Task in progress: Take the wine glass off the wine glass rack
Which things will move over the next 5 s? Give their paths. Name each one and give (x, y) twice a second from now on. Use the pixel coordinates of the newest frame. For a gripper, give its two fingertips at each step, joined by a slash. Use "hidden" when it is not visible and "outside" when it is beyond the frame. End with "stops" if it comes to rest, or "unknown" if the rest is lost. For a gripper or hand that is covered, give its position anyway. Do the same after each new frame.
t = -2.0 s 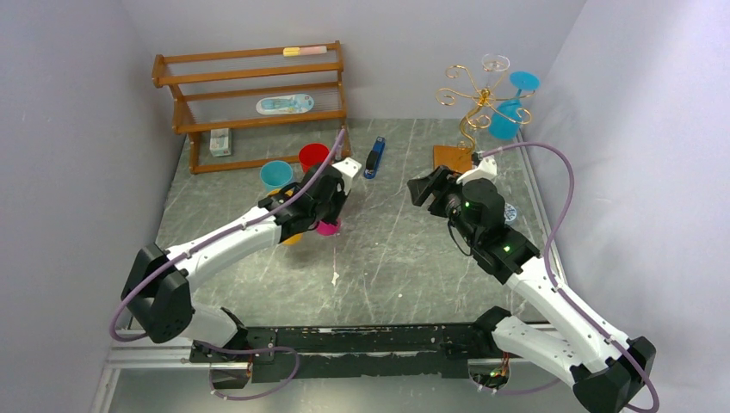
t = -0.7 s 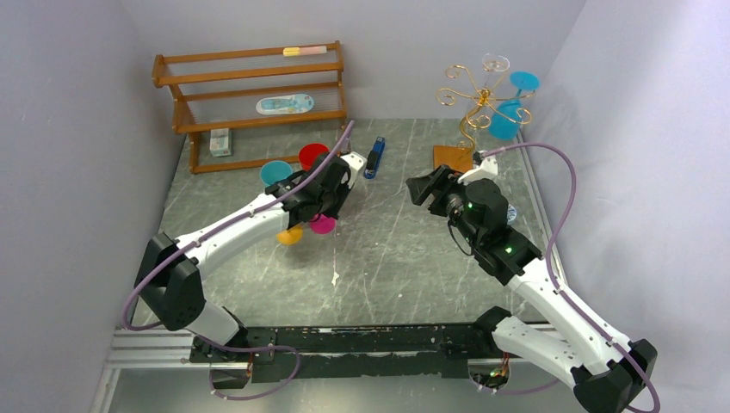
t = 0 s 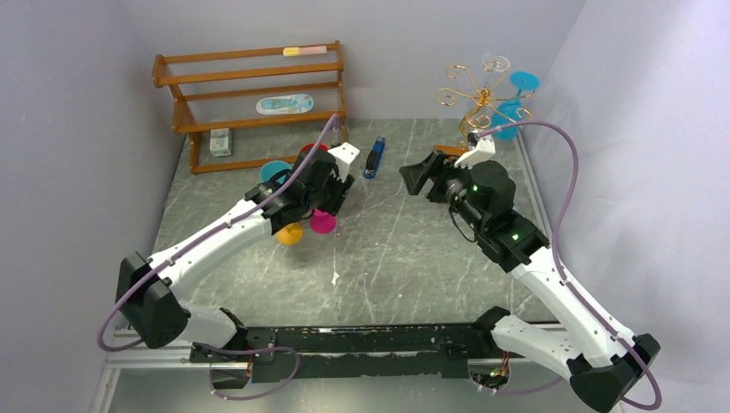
robot's left gripper: (328, 189)/(343, 199) (312, 173)/(342, 191) (299, 178)/(331, 196) stops
robot's right gripper: (403, 168)/(429, 171) (410, 120)/(447, 117) (516, 67)/(547, 81) (542, 82)/(557, 99) (540, 88)/(549, 103) (535, 81)/(545, 95) (537, 77)/(546, 90) (542, 68)/(552, 80) (529, 72)/(538, 86) (529, 81)/(536, 94) (531, 83)/(535, 90)

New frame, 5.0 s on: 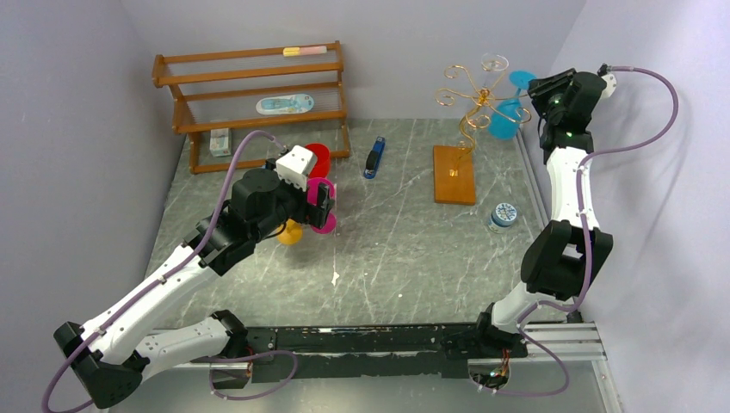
robot's right gripper: (531, 82)/(535, 91) (534, 89)/(536, 92) (536, 89)/(537, 91) (500, 97)/(509, 106) (433, 156)/(449, 154) (445, 173)/(464, 171) (455, 192)/(472, 199) (484, 145)/(498, 155) (474, 118)/(485, 134) (483, 114)/(489, 127) (479, 116)/(481, 119)

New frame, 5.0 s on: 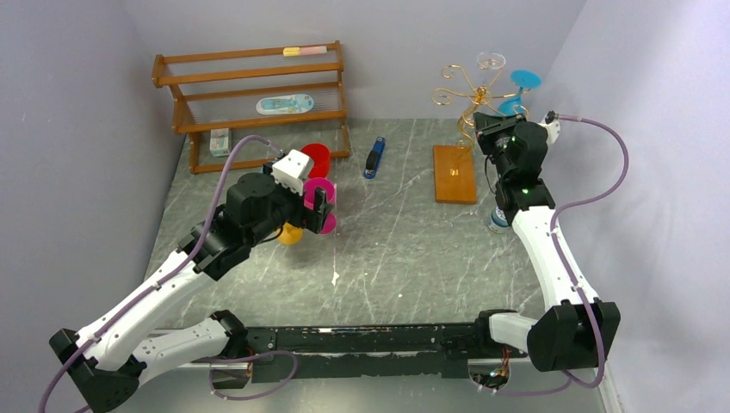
blue wine glass: (512, 107) (506, 106) (502, 111) (493, 121) (463, 121) (473, 136) (480, 148) stops
gold wire glass rack with wooden base: (469, 135) (466, 137) (462, 144) (448, 149) (428, 158) (429, 164) (432, 168) stops
clear wine glass: (482, 87) (476, 88) (472, 92) (469, 101) (439, 105) (452, 114) (459, 123) stops
robot's right gripper: (478, 116)/(479, 119) (472, 117)/(473, 120) (465, 119)/(465, 121) (435, 128)/(435, 130) (409, 131)/(409, 132) (414, 145)/(414, 146) (420, 150)/(421, 158) (416, 156)/(421, 164) (407, 157)/(417, 160) (464, 127)/(488, 133) (518, 115)/(532, 129)

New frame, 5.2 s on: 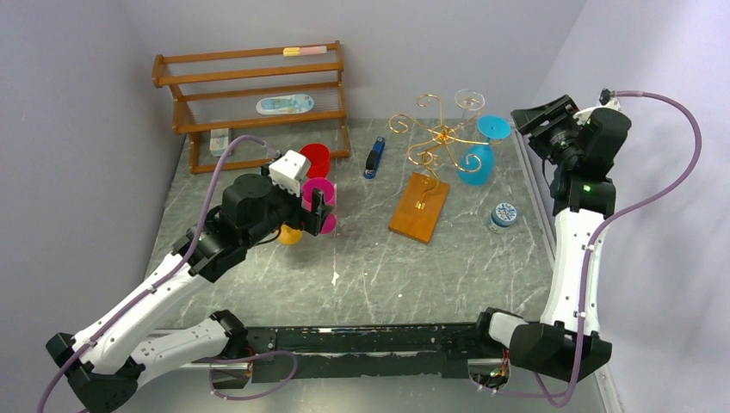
blue wine glass: (481, 153) (481, 153) (477, 150) (484, 149) (491, 148) (498, 144) (496, 146) (486, 145) (484, 142) (498, 132) (516, 134)
robot's right gripper: (514, 112)/(526, 126) (506, 128)/(513, 138) (500, 129)/(503, 134) (501, 129)/(502, 131) (504, 129)/(505, 131) (506, 126)/(506, 127) (508, 133)/(508, 133) (498, 129)/(498, 129) (500, 125)/(500, 126) (510, 119)/(510, 119) (526, 112)/(526, 112)

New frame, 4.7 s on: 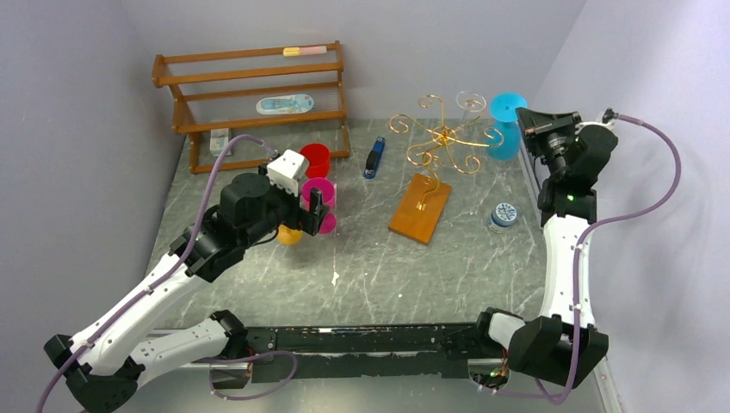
blue wine glass: (504, 128) (524, 138) (528, 145) (517, 160) (481, 193) (449, 198) (432, 191) (385, 203) (360, 210) (353, 211) (351, 208)
robot's left gripper: (296, 189)/(328, 206) (295, 189)/(327, 205) (294, 188)/(326, 205) (299, 188)/(331, 207) (306, 188)/(336, 207) (320, 188)/(346, 211) (347, 193)/(365, 218) (344, 197)/(362, 222) (338, 211)/(350, 232) (332, 217)/(335, 227) (335, 231)/(335, 238)
robot's right gripper: (519, 110)/(519, 111) (531, 120)/(531, 120) (537, 118)/(538, 119) (520, 146)/(520, 146) (487, 179)/(487, 179) (450, 191)/(450, 191) (438, 187)/(438, 187) (384, 202)/(384, 201) (351, 218)/(352, 218) (348, 221)/(348, 221) (346, 219)/(346, 219)

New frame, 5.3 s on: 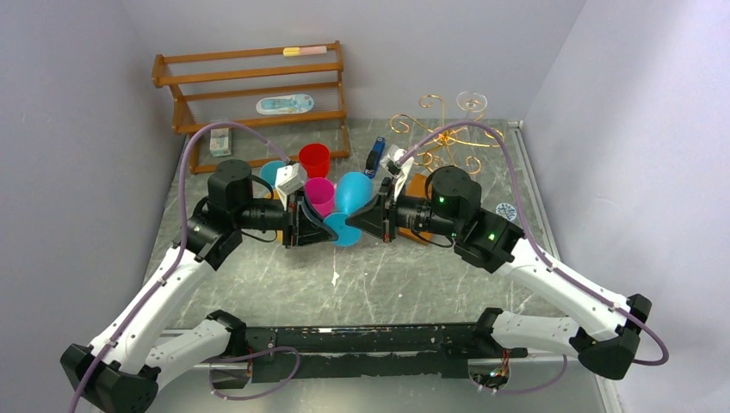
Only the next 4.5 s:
blue wine glass: (350, 205) (351, 202) (349, 201) (347, 197) (343, 192) (340, 191) (341, 193) (340, 192) (339, 192) (344, 187)
robot's left gripper: (336, 232)/(337, 235) (339, 228)/(339, 230) (339, 227)/(339, 228) (339, 226)/(339, 227) (333, 224)/(333, 225) (333, 227)/(333, 228) (333, 228)/(333, 229) (333, 230)/(333, 231) (331, 221)/(333, 238) (321, 210)/(333, 236)
robot's right gripper: (346, 219)/(346, 219) (348, 216)/(348, 216) (347, 217)/(347, 217) (346, 225)/(351, 215) (348, 239)/(355, 224) (334, 247)/(339, 236) (334, 245)/(336, 237) (333, 244)/(334, 239) stops

